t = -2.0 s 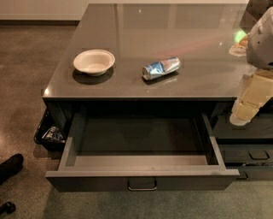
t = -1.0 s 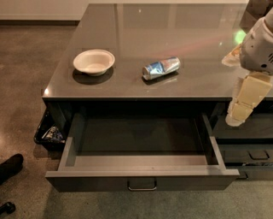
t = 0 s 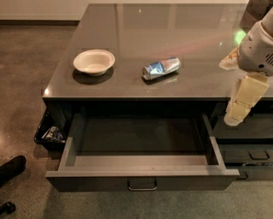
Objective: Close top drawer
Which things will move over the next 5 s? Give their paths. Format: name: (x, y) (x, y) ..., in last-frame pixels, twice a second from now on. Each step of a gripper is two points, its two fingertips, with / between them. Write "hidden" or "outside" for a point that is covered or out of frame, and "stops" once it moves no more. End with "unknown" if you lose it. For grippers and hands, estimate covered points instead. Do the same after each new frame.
robot gripper: (221, 65)/(230, 123) (220, 65)/(229, 123) (219, 65)/(229, 123) (219, 65)/(229, 123) (219, 66)/(229, 123) (219, 66)/(229, 123) (218, 80)/(227, 136) (215, 105)/(224, 163) (211, 118)/(221, 175) (202, 131)/(212, 185) (196, 142)/(206, 195)

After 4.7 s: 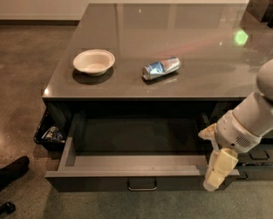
dark gray drawer with metal handle: (142, 150) (142, 150) (142, 150) (142, 150) (142, 150) (142, 150) (142, 150) (142, 150) (142, 150) (142, 145) (142, 139)
robot gripper: (199, 135)/(209, 189) (194, 145)/(204, 199) (190, 153)/(201, 206) (187, 160)/(199, 213) (184, 168)/(197, 217) (188, 170)/(202, 217) (192, 173)/(206, 217) (186, 183)/(201, 217) (179, 192)/(193, 217) (176, 182)/(187, 217) (177, 177)/(185, 217)

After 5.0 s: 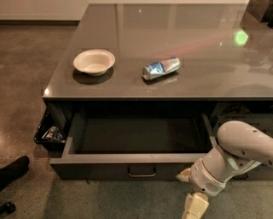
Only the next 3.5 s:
dark gray drawer with metal handle: (142, 139) (142, 138) (142, 136) (141, 124) (141, 120) (141, 118) (140, 113) (140, 109)
robot gripper: (177, 177)/(185, 217) (176, 172)/(182, 217) (174, 169)/(180, 215) (169, 156)/(174, 202) (167, 151)/(172, 193) (167, 148)/(172, 188) (168, 140)/(171, 179) (172, 131)/(171, 173)

